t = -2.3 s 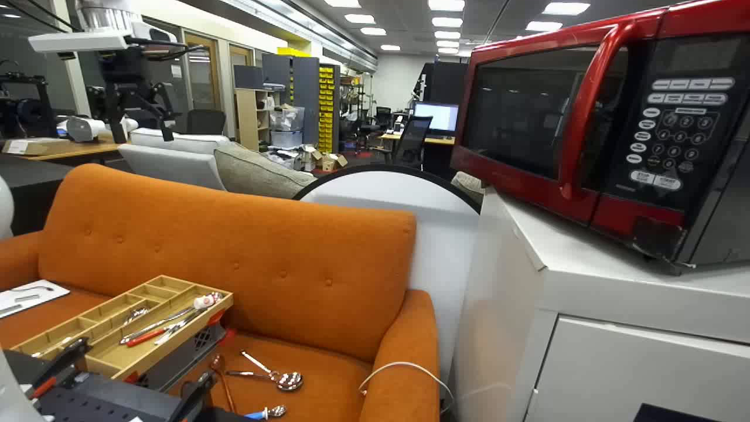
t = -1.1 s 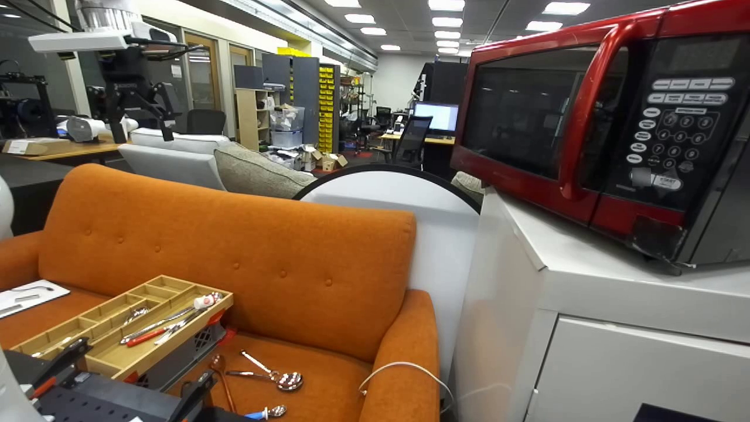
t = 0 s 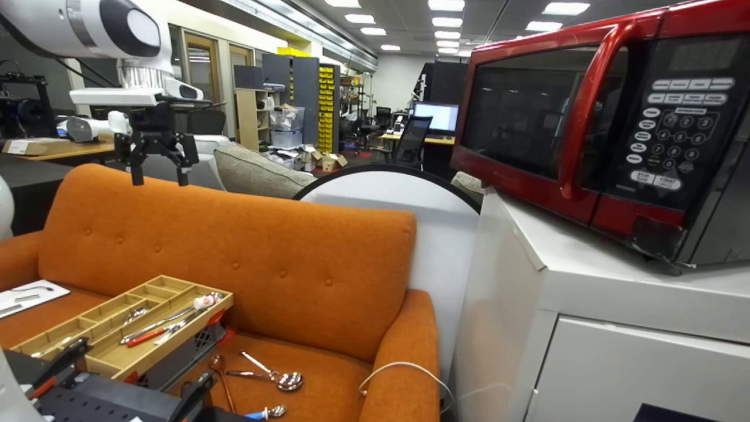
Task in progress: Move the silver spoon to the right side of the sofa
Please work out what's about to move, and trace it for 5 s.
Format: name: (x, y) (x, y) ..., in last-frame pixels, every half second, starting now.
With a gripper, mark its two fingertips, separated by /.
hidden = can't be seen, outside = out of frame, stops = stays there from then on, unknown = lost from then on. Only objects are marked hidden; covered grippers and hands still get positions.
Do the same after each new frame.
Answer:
gripper: (184, 184)/(143, 183) (186, 188)/(145, 188) (200, 216)/(162, 214) (207, 257)/(171, 254) (208, 253)/(172, 250) (207, 266)/(172, 260) (216, 294)/(186, 285) (219, 298)/(190, 289) (219, 300)/(190, 292) (229, 322)/(202, 313) (235, 333)/(210, 323)

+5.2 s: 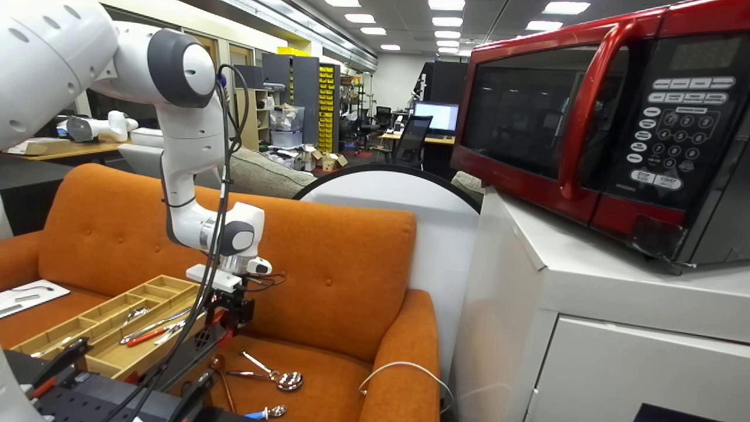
gripper: (235, 333)/(210, 323) (238, 335)/(214, 325) (246, 350)/(227, 336) (245, 355)/(230, 338) (243, 357)/(231, 340) (238, 362)/(238, 342) (238, 362)/(237, 342) (246, 366)/(248, 345) (249, 378)/(257, 356) (251, 378)/(260, 357) (245, 388)/(255, 366)

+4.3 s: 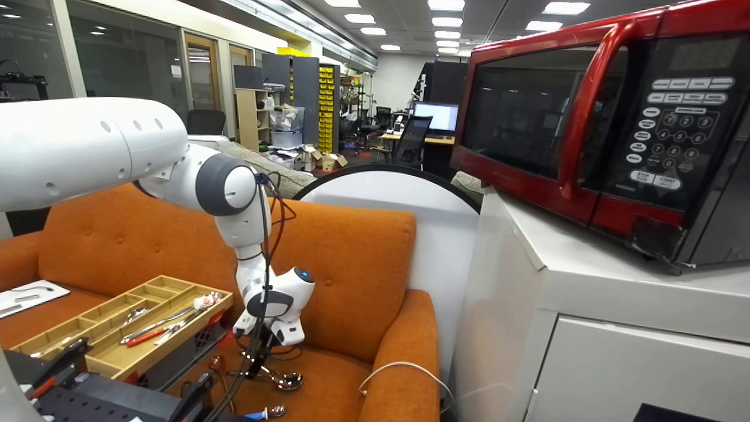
silver slotted spoon: (271, 379) (271, 379) (271, 379) (271, 379) (270, 379) (270, 378) (272, 377) (273, 377) (277, 378) (285, 380) (286, 378)
gripper: (251, 376)/(260, 355) (247, 385)/(257, 364) (244, 389)/(254, 367) (245, 386)/(252, 372) (248, 381)/(249, 378) (248, 381)/(249, 378) (253, 373)/(255, 371) (248, 374)/(248, 371) (259, 385)/(258, 383) (267, 393)/(265, 391) (274, 390)/(272, 388)

